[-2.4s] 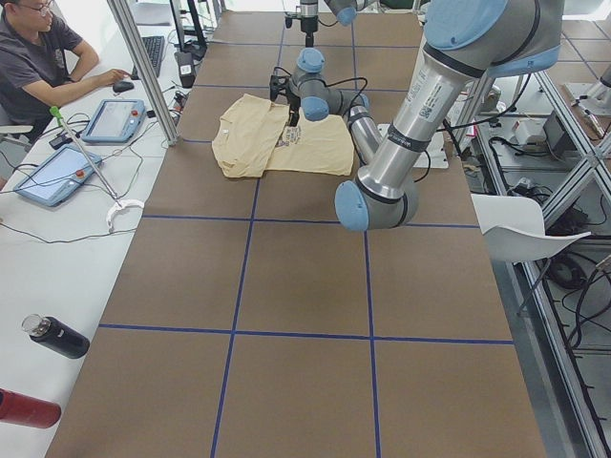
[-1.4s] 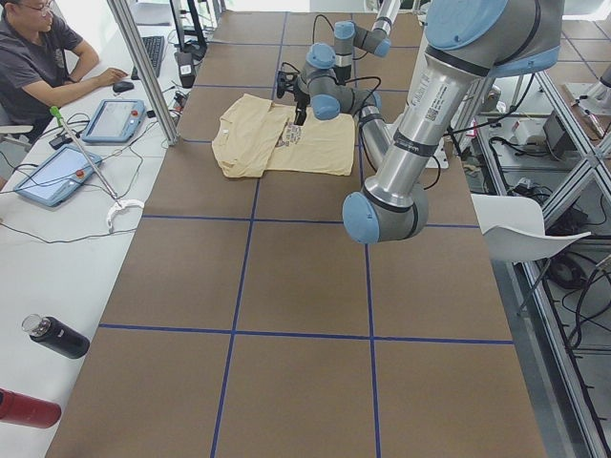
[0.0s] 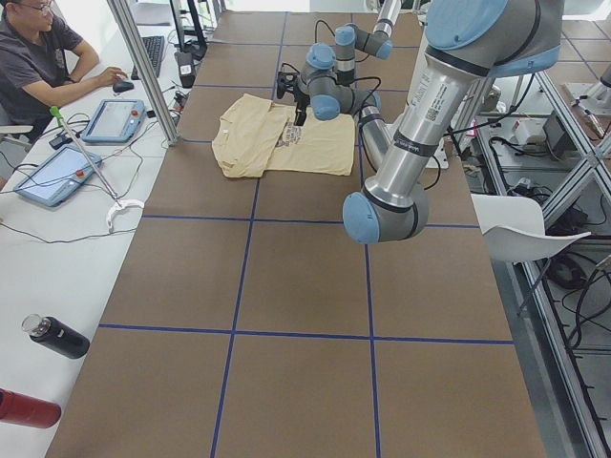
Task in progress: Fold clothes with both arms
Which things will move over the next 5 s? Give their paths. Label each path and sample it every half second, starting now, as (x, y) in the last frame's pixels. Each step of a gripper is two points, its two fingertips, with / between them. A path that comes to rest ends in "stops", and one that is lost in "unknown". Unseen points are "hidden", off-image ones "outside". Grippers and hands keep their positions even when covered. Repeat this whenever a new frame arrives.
robot's left gripper: (295, 124)/(296, 103) (295, 124)/(296, 103) (295, 124)/(296, 103) (295, 125)/(296, 103) (307, 131)/(307, 110) (331, 141)/(330, 121) (345, 148)/(343, 128) (356, 154)/(353, 134) (352, 165)/(349, 147) (348, 173)/(345, 157) (349, 176)/(346, 162)
robot's right gripper: (346, 112)/(346, 107) (347, 112)/(347, 108) (348, 111)/(348, 109) (348, 109)/(348, 109) (347, 107)/(347, 107) (341, 101)/(341, 101) (338, 97)/(338, 97) stops

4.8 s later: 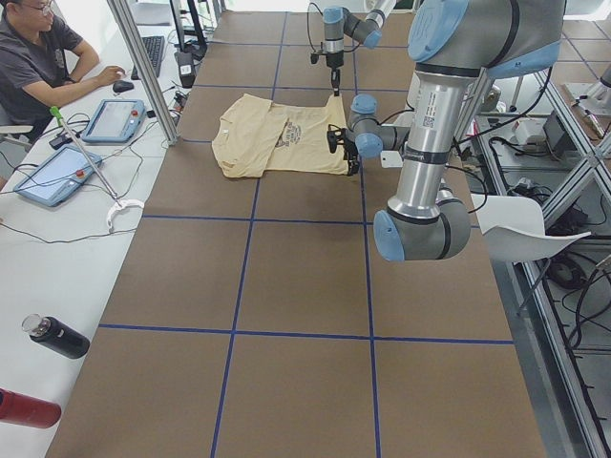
pale yellow T-shirt: (282, 137) (282, 137) (282, 137) (282, 137) (282, 136) (288, 135) (295, 134) (299, 134) (293, 134) (287, 134) (279, 134)
robot's left gripper: (349, 175)/(345, 160) (349, 177)/(346, 164) (349, 177)/(346, 167) (347, 173)/(347, 169) (347, 166)/(347, 166) (348, 159)/(348, 159) (356, 164)/(356, 164) (374, 161)/(374, 161) (364, 150)/(364, 150) (325, 139)/(325, 139) (280, 142)/(280, 141)
robot's right gripper: (337, 97)/(337, 97) (337, 97)/(337, 97) (337, 97)/(337, 96) (336, 96)/(336, 96) (337, 96)/(337, 96) (340, 93)/(340, 93) (355, 86)/(355, 86) (363, 83)/(363, 83) (349, 80)/(349, 80) (316, 74)/(316, 74) (292, 72)/(292, 72)

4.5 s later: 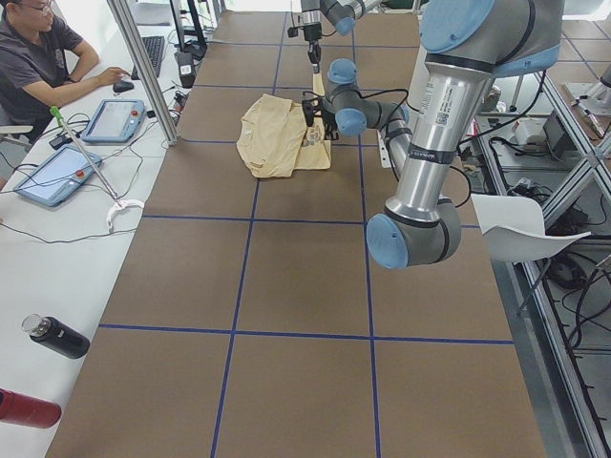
pale yellow T-shirt: (287, 134) (279, 134) (274, 134) stops
robot's left gripper: (327, 139)/(327, 139) (282, 141)/(282, 141) (258, 147)/(258, 146) (253, 158)/(253, 158) (250, 154)/(250, 154) (252, 154)/(252, 154) (253, 156)/(253, 156) (249, 156)/(249, 156) (247, 155)/(247, 155) stops
robot's right gripper: (318, 74)/(318, 74) (293, 72)/(293, 72) (277, 78)/(277, 78) (270, 81)/(270, 81) (264, 87)/(264, 87) (268, 93)/(268, 93) (267, 93)/(267, 93) (262, 89)/(262, 89) stops

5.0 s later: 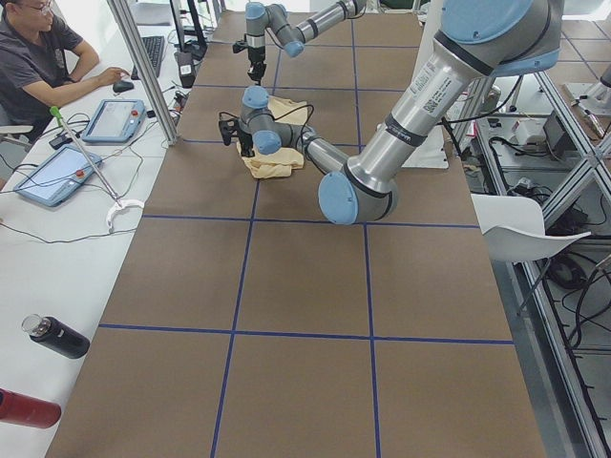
pale yellow T-shirt: (271, 136) (271, 136) (271, 136) (271, 136) (271, 136) (271, 136) (271, 136) (271, 136) (271, 136) (276, 133) (285, 126)
robot's left gripper: (244, 155)/(244, 155) (244, 154)/(244, 154) (247, 154)/(246, 151) (250, 160)/(244, 143) (252, 158)/(246, 139) (253, 154)/(247, 135) stops
robot's right gripper: (259, 89)/(259, 89) (258, 89)/(258, 89) (258, 90)/(258, 90) (255, 91)/(258, 89) (262, 93)/(269, 87) (284, 99)/(291, 93) (300, 107)/(306, 100) (302, 109)/(308, 102) (304, 109)/(307, 104) (305, 107)/(305, 106) (307, 96)/(308, 96)

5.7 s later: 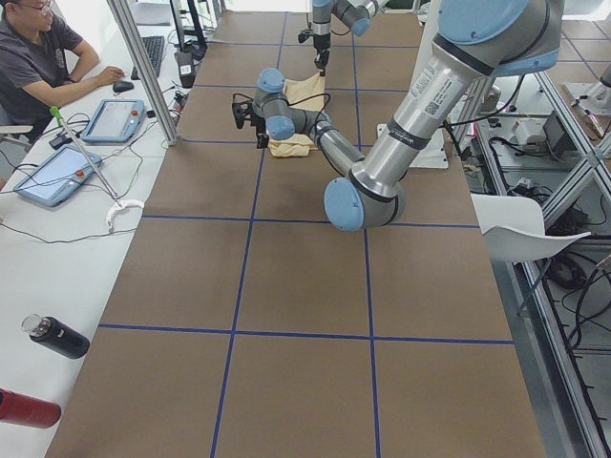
pale yellow T-shirt: (297, 116) (305, 115) (313, 113) (321, 111) (330, 110) (339, 109) (345, 109) stops
robot's left gripper: (259, 147)/(254, 127) (262, 148)/(257, 128) (263, 149)/(257, 129) (264, 152)/(259, 132) (266, 153)/(261, 132) (267, 153)/(262, 133) (269, 152)/(264, 132) (293, 144)/(287, 124) (321, 142)/(311, 125) (334, 144)/(324, 127) (335, 143)/(325, 127)
robot's right gripper: (322, 77)/(323, 77) (334, 74)/(335, 73) (349, 77)/(349, 77) (364, 83)/(364, 83) (380, 88)/(380, 88) (390, 89)/(390, 89) (386, 91)/(387, 88) (341, 84)/(346, 77) (311, 69)/(317, 65) (301, 67)/(307, 63) (300, 67)/(306, 63)

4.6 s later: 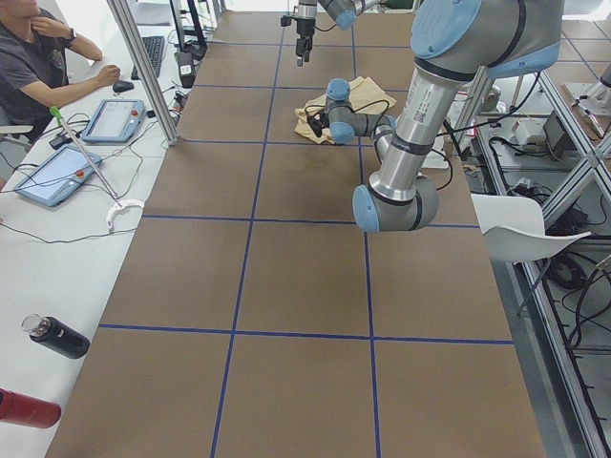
pale yellow T-shirt: (345, 109) (345, 109) (345, 109) (345, 109) (345, 109) (344, 109) (343, 109) (340, 111) (332, 117) (320, 124) (310, 131)
robot's left gripper: (336, 144)/(325, 128) (335, 144)/(325, 128) (337, 146)/(327, 131) (340, 144)/(332, 131) (339, 141)/(333, 132) (339, 140)/(334, 132) (335, 137)/(335, 137) (325, 133)/(325, 133) (309, 138)/(309, 137) (291, 148)/(291, 148) (272, 148)/(272, 148)

